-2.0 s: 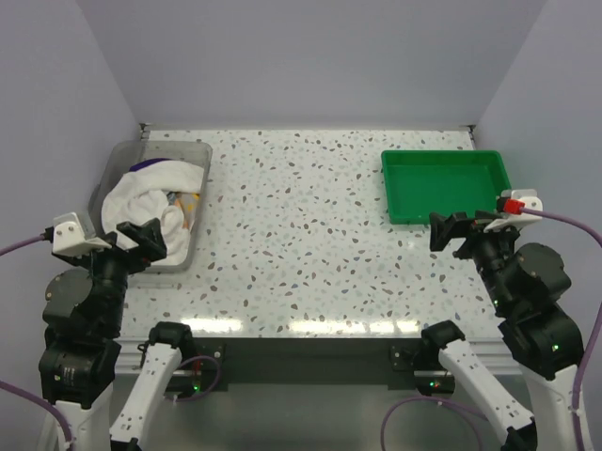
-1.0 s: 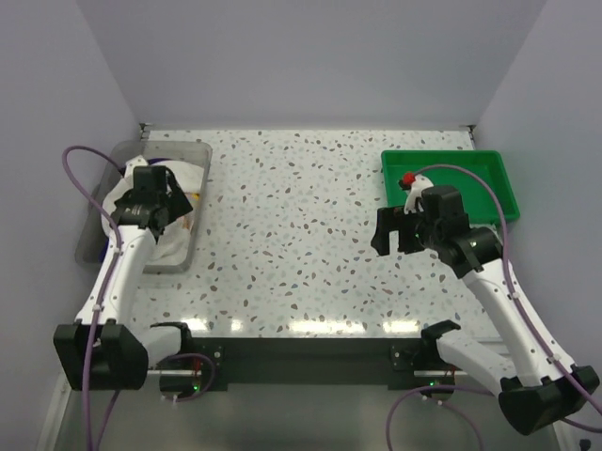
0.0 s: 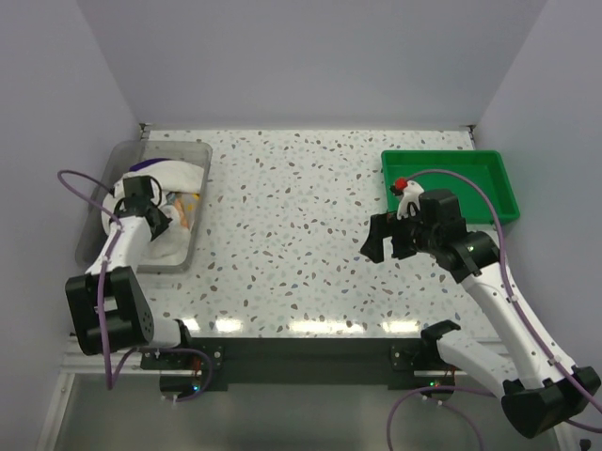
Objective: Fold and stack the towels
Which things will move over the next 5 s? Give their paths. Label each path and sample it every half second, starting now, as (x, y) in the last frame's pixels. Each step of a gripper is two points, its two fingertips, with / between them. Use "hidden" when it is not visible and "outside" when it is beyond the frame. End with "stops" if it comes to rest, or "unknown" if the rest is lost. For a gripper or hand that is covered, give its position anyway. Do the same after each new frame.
white towel: (152, 209) (212, 182) (269, 175) (304, 241) (301, 253) (301, 254) (300, 265) (295, 276) stops
robot's left gripper: (160, 229)/(160, 229) (169, 123)/(169, 123) (264, 144)/(264, 144) (278, 282)/(291, 285) (259, 212)/(284, 213) (269, 220)/(282, 222) (257, 251)/(261, 251) (247, 282)/(263, 282) (251, 226)/(270, 227) (256, 215)/(275, 219) (271, 221)/(271, 221)
robot's right gripper: (362, 250)/(390, 241) (362, 250)/(390, 241) (365, 249)/(395, 239) (368, 248)/(399, 240) (359, 242)/(374, 241) (353, 253)/(360, 252) (366, 253)/(371, 253) (367, 243)/(376, 242) (356, 234)/(367, 233) (350, 241)/(371, 239) (351, 245)/(371, 244)

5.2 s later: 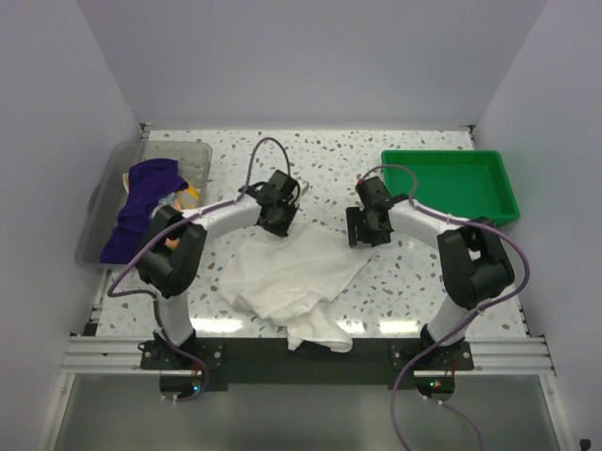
robot's left gripper: (284, 234)/(284, 234) (286, 261)/(288, 263) (266, 247)/(287, 260) (287, 244)/(305, 258) (284, 254)/(302, 267) (292, 258)/(298, 263) (284, 255)/(295, 266) (281, 254)/(291, 267) (282, 262)/(288, 271) (283, 265)/(284, 265) (278, 258)/(279, 258)
robot's right gripper: (351, 245)/(371, 244) (359, 246)/(379, 245) (360, 246)/(381, 245) (358, 245)/(380, 243) (358, 247)/(382, 245) (359, 247)/(382, 245) (358, 246)/(382, 243) (357, 237)/(380, 234) (357, 239)/(380, 235) (364, 239)/(384, 236) (368, 243)/(385, 241)

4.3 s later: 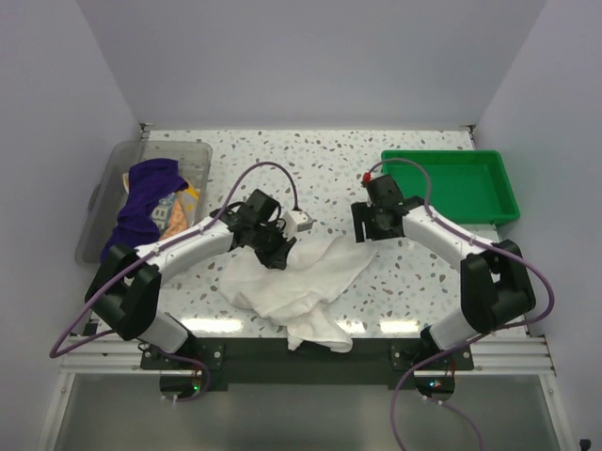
white towel: (296, 282) (296, 283) (296, 283) (296, 284) (297, 253) (304, 199) (308, 181) (309, 175) (310, 170) (311, 180) (314, 199)
robot's left gripper: (284, 265)/(285, 267) (280, 259)/(280, 260) (276, 256)/(276, 256) (269, 249)/(269, 249) (254, 223)/(254, 223) (243, 109)/(243, 109) (214, 58)/(214, 59) (169, 70)/(170, 70) (208, 24)/(209, 24) (240, 90)/(240, 90) (249, 131)/(249, 131)
robot's right gripper: (358, 239)/(381, 236) (368, 243)/(386, 241) (367, 246)/(383, 244) (364, 248)/(375, 247) (364, 238)/(366, 238) (374, 105)/(375, 105) (387, 71)/(388, 71) (460, 76)/(462, 75) (419, 23)/(421, 22) (365, 74)/(366, 73) (361, 125)/(362, 125)

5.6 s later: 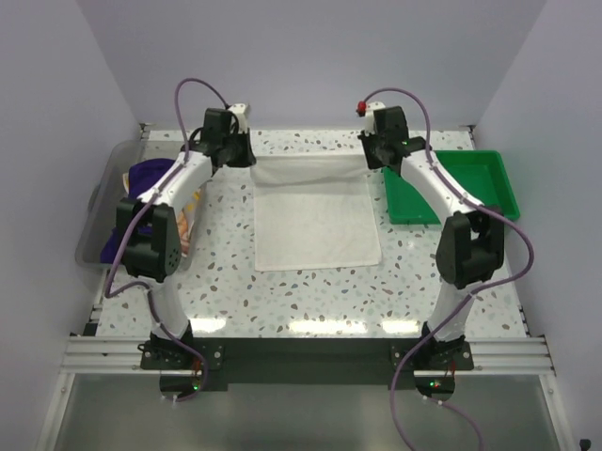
white towel: (315, 212) (314, 216) (314, 220) (308, 217) (308, 217) (308, 221) stops
robot's left gripper: (254, 161)/(254, 161) (252, 211)/(252, 211) (255, 239)/(256, 239) (247, 233)/(247, 233) (245, 218)/(246, 218) (245, 223)/(245, 223) (250, 250)/(251, 250) (250, 251)/(250, 251) (254, 240)/(254, 240) (249, 216)/(249, 216) (253, 246)/(253, 246)
robot's right gripper: (372, 160)/(373, 160) (372, 202)/(373, 202) (371, 230)/(373, 230) (362, 236)/(363, 236) (365, 214)/(366, 214) (370, 223)/(371, 223) (369, 246)/(371, 246) (368, 247)/(369, 247) (369, 236)/(370, 236) (374, 216)/(375, 216) (372, 245)/(373, 245)

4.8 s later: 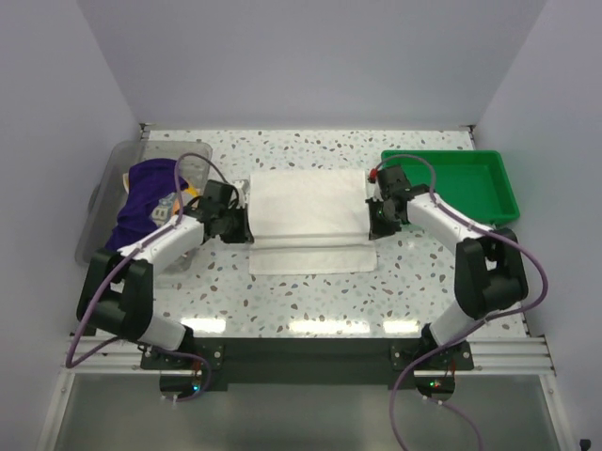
white towel: (311, 222) (311, 223) (312, 226) (313, 229) (316, 231) (318, 233) (318, 233) (319, 234) (319, 234) (319, 234) (315, 243)
robot's left gripper: (251, 240)/(251, 240) (252, 243)/(252, 243) (252, 246)/(253, 246) (254, 260)/(254, 260) (252, 260)/(254, 260) (236, 259)/(255, 259) (253, 241)/(268, 241) (262, 263)/(274, 265) (259, 255)/(270, 256) (265, 246)/(273, 246) (248, 261)/(256, 261)
robot's right gripper: (372, 237)/(374, 237) (372, 242)/(373, 242) (376, 246)/(378, 246) (374, 258)/(375, 258) (374, 257)/(375, 257) (370, 272)/(387, 271) (362, 255)/(375, 254) (363, 279)/(375, 279) (367, 259)/(379, 259) (362, 244)/(372, 244) (366, 258)/(377, 258)

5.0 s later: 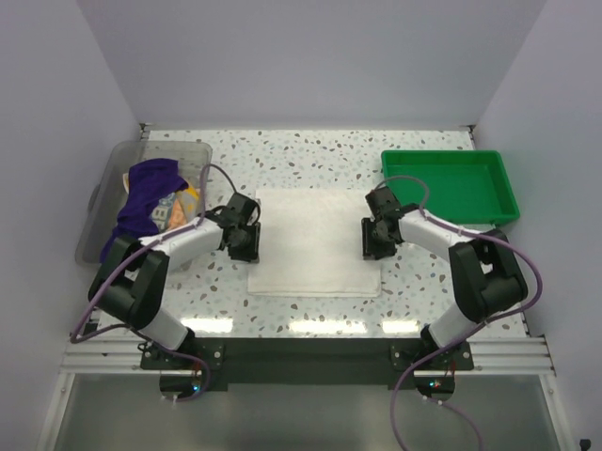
robot's left gripper: (250, 260)/(257, 260) (245, 240)/(264, 240) (256, 243)/(273, 244) (251, 249)/(269, 250) (246, 247)/(265, 247) (251, 196)/(271, 200) (257, 175)/(271, 185) (262, 180)/(272, 190) (262, 186)/(271, 195) (263, 189)/(269, 195) (266, 191)/(266, 191)
robot's right gripper: (365, 257)/(376, 257) (364, 238)/(377, 238) (359, 244)/(371, 243) (360, 249)/(373, 249) (367, 251)/(380, 250) (360, 211)/(374, 208) (362, 192)/(374, 185) (363, 198)/(371, 191) (365, 201)/(371, 195) (365, 201)/(369, 197) (365, 198)/(366, 198)

